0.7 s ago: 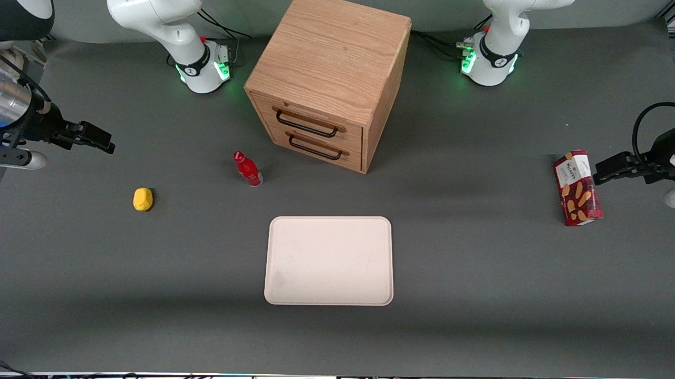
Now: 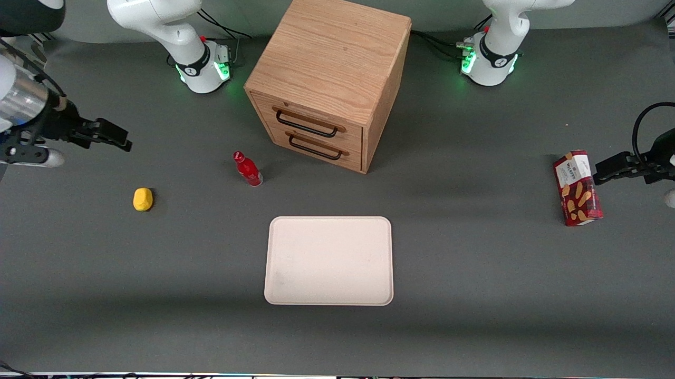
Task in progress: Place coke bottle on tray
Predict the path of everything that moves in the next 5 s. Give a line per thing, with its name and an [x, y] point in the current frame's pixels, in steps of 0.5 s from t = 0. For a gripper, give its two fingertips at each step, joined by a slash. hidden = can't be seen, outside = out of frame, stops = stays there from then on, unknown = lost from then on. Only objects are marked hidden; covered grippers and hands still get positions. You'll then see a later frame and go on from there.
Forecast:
red coke bottle: [248, 168] [248, 168] [248, 168] [248, 168] [248, 168] [248, 168] [248, 169] [249, 170] [242, 177] [221, 189] [215, 219]
gripper: [92, 144]/[130, 147] [158, 146]/[194, 149] [197, 153]/[229, 155] [213, 156]/[243, 159] [223, 157]/[251, 159] [226, 161]/[254, 162] [230, 161]/[252, 163] [237, 163]/[246, 164] [231, 167]/[241, 168] [201, 177]/[213, 179] [177, 204]/[191, 206]

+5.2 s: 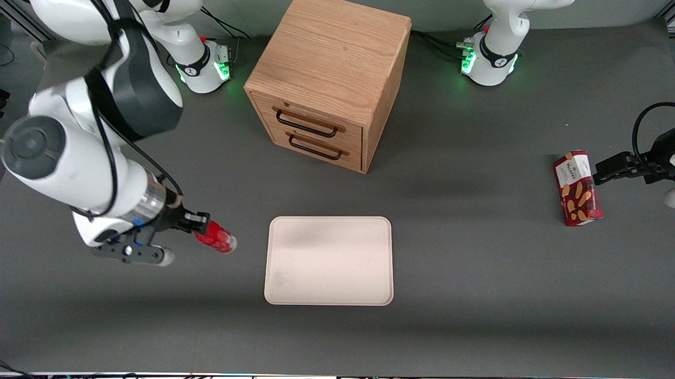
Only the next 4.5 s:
red coke bottle: [214, 236] [242, 261] [268, 284] [276, 281] stops
gripper: [193, 230]/[206, 231] [225, 267]/[237, 268] [252, 278]/[264, 278] [262, 274]/[274, 274] [263, 274]/[275, 274] [250, 276]/[283, 276] [199, 270]/[235, 275] [132, 192]/[168, 199] [100, 121]/[136, 123] [79, 127]/[117, 127]

